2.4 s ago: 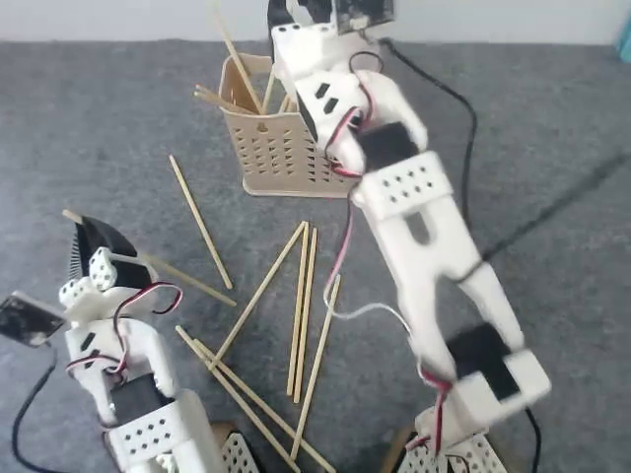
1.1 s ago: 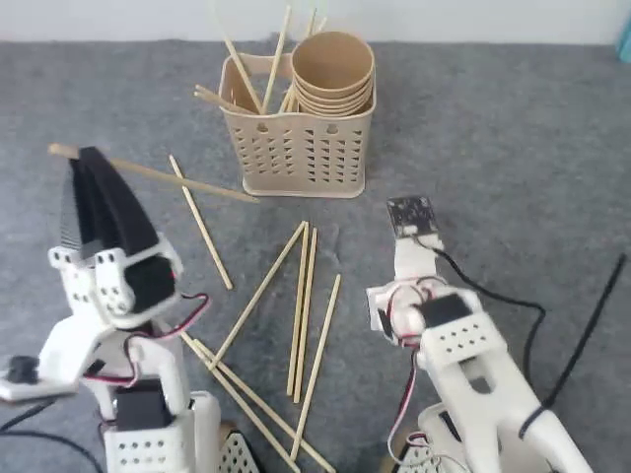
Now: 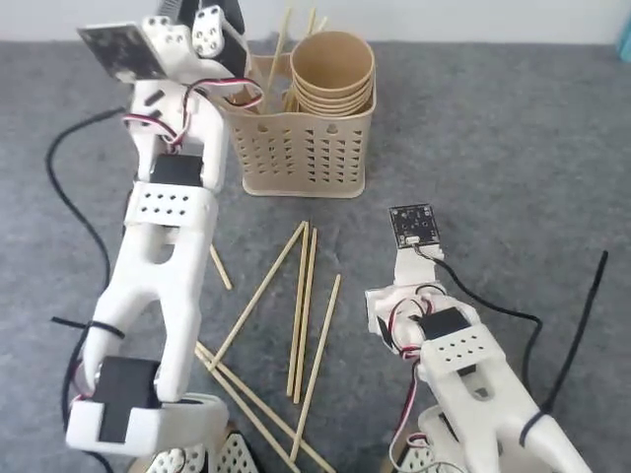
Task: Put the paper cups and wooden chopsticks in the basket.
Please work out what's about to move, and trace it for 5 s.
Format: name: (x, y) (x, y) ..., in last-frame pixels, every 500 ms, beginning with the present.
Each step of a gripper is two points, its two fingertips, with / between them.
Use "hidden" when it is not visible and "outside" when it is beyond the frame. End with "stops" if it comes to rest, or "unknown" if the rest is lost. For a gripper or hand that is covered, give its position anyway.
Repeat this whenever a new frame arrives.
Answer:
wooden chopstick: (240, 61) (246, 72) (250, 81) stops
wooden chopstick: (200, 222) (200, 222) (200, 222) (200, 222) (199, 221) (193, 220) (190, 239) (191, 259) (192, 272) stops
wooden chopstick: (317, 367) (317, 367) (317, 367) (317, 367) (317, 367) (317, 367) (317, 367) (317, 367) (317, 367) (328, 365) (340, 363)
left gripper: (195, 0)/(208, 0) (137, 44)/(184, 27) (101, 102)/(169, 75) (145, 197)/(190, 179) (155, 196)/(192, 180) (157, 190)/(173, 182) (166, 202)/(174, 197) (175, 222)/(184, 219) (180, 241)/(189, 238) stops
right gripper: (394, 319)/(412, 316) (394, 319)/(412, 316) (394, 319)/(412, 316) (394, 319)/(412, 316) (394, 319)/(412, 316) (394, 319)/(412, 316) (387, 322)/(407, 319) (362, 320)/(389, 318) (330, 315)/(365, 313) (333, 306)/(356, 305) (336, 298)/(347, 298)

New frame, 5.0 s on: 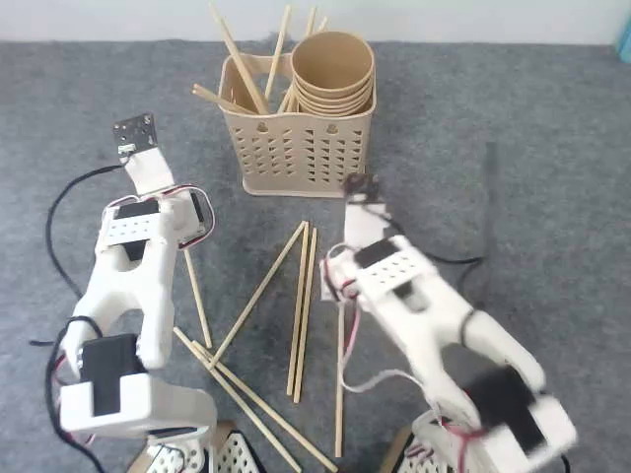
wooden chopstick: (192, 272) (192, 270) (192, 272) (192, 272) (190, 271) (189, 269) (162, 233) (119, 172) (199, 83) (244, 66) (265, 98)
wooden chopstick: (340, 363) (340, 208) (321, 64) hidden hidden (285, 79) stops
left gripper: (180, 241)/(189, 238) (180, 240)/(189, 237) (180, 241)/(189, 238) (180, 241)/(189, 238) (179, 240)/(187, 237) (177, 239)/(186, 236) (145, 199)/(154, 194) (92, 133)/(103, 126) (160, 38)/(173, 36) (171, 12)/(198, 11) (143, 32)/(193, 28)
right gripper: (336, 298)/(347, 298) (337, 142)/(349, 140) (301, 16)/(314, 12) (252, 17)/(268, 16) (298, 100)/(317, 99) (344, 183)/(367, 181) (366, 252)/(387, 250) (371, 311)/(388, 309) stops

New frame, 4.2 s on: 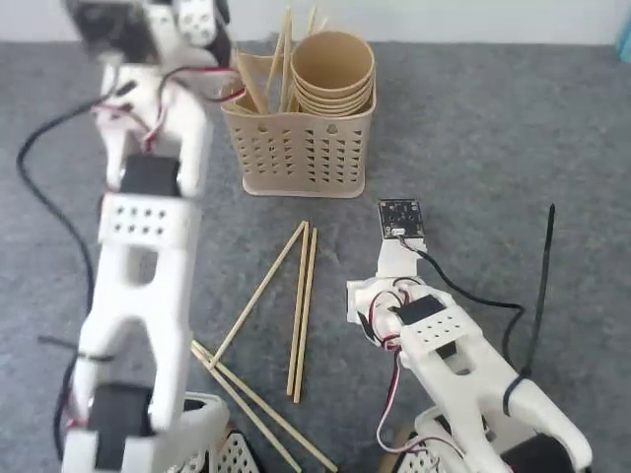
wooden chopstick: (231, 47) (252, 79) (274, 110) stops
wooden chopstick: (257, 295) (257, 295) (257, 295) (257, 295) (257, 295) (257, 295) (244, 291) (220, 281) (173, 277) (162, 279) (162, 279)
left gripper: (187, 0)/(201, 0) (160, 20)/(196, 18) (132, 40)/(191, 35) (179, 174)/(207, 176) (246, 288)/(270, 296) (254, 282)/(293, 297) (244, 276)/(255, 278) (218, 264)/(229, 266) (165, 262)/(176, 260) (153, 267)/(163, 263) (153, 267)/(163, 263)
right gripper: (371, 312)/(388, 310) (371, 312)/(388, 310) (371, 312)/(388, 310) (371, 312)/(388, 310) (371, 312)/(388, 310) (371, 312)/(388, 310) (371, 312)/(388, 310) (370, 311)/(388, 309) (346, 305)/(365, 303) (310, 301)/(329, 298) (303, 294)/(318, 292)

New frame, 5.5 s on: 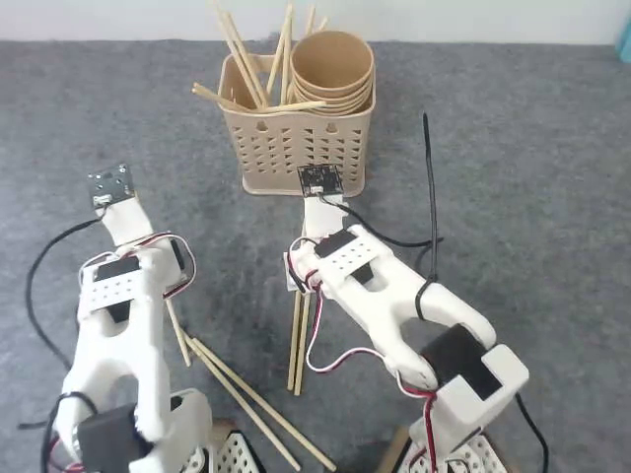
wooden chopstick: (162, 279) (159, 280) (159, 280) (159, 280) (159, 280) (159, 280) (159, 280) (159, 280) (155, 270) (150, 258) (128, 217)
wooden chopstick: (306, 308) (336, 290) (319, 127) (288, 33) (251, 51) (281, 88) (290, 101) stops
wooden chopstick: (298, 305) (300, 305) (300, 305) (300, 305) (300, 305) (300, 305) (300, 305) (300, 305) (307, 307) (317, 310) (323, 310)
left gripper: (153, 267)/(163, 263) (149, 267)/(159, 263) (149, 267)/(159, 263) (149, 267)/(159, 263) (149, 267)/(159, 263) (149, 267)/(159, 263) (149, 267)/(159, 263) (149, 267)/(159, 263) (145, 258)/(155, 254) (140, 246)/(150, 242) (118, 204)/(129, 199)
right gripper: (303, 286)/(313, 286) (327, 258)/(338, 257) (315, 106)/(328, 103) (277, 9)/(291, 4) (227, 14)/(246, 1) (259, 54)/(275, 46) (295, 213)/(315, 208) (300, 285)/(323, 283) (305, 292)/(324, 291) (312, 291)/(326, 290) (316, 288)/(327, 287)

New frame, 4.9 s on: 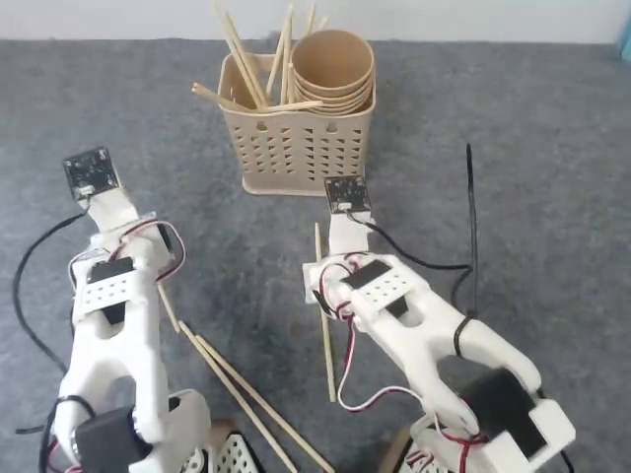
wooden chopstick: (274, 109) (274, 109) (274, 109) (269, 102) (266, 97) (265, 99) (265, 99) (265, 99) hidden hidden (265, 99)
wooden chopstick: (146, 248) (102, 92) hidden hidden hidden (235, 96) stops
wooden chopstick: (290, 102) (290, 102) (290, 102) (286, 100) (282, 96) (278, 91) (278, 91) (278, 91) hidden hidden hidden
wooden chopstick: (324, 312) (324, 307) (324, 300) (323, 297) (325, 295) (328, 293) (320, 194) (314, 114) hidden hidden (245, 77)
left gripper: (136, 236)/(146, 233) (89, 69)/(104, 66) (152, 0)/(168, 0) (207, 0)/(244, 0) (167, 67)/(209, 63) (93, 179)/(117, 168) (123, 224)/(144, 215) (147, 260)/(166, 252) (147, 260)/(165, 252) (146, 257)/(165, 249) (139, 258)/(158, 249)
right gripper: (317, 290)/(328, 289) (317, 284)/(328, 283) (317, 278)/(328, 277) (317, 275)/(328, 274) (319, 273)/(330, 272) (322, 270)/(333, 269) (316, 169)/(330, 167) (287, 71)/(303, 68) (187, 0)/(203, 0) (195, 0)/(216, 0) (240, 25)/(275, 24)

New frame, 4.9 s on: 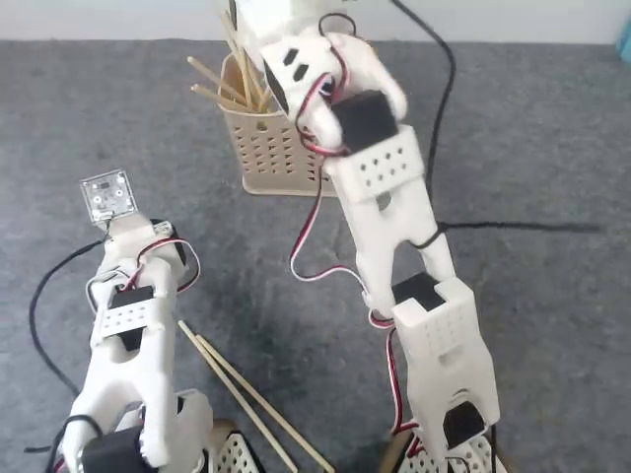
wooden chopstick: (265, 404) (265, 404) (265, 404) (265, 404) (265, 404) (265, 404) (273, 401) (283, 328) (286, 118) (257, 53) (267, 71)
left gripper: (146, 257)/(165, 249) (111, 259)/(131, 248) (78, 277)/(92, 263) (65, 282)/(78, 268) (58, 283)/(71, 270) (51, 285)/(64, 272) (35, 286)/(46, 273) (37, 282)/(49, 269) (77, 273)/(91, 260) (99, 267)/(114, 254) (104, 266)/(118, 253)
right gripper: (235, 0)/(271, 0) (259, 126)/(290, 122) (252, 294)/(273, 282) (244, 348)/(263, 335) (239, 370)/(257, 357) (234, 392)/(251, 380) (238, 377)/(246, 371) (270, 316)/(280, 310) (278, 120)/(293, 115) (253, 35)/(266, 30) (250, 51)/(286, 40)

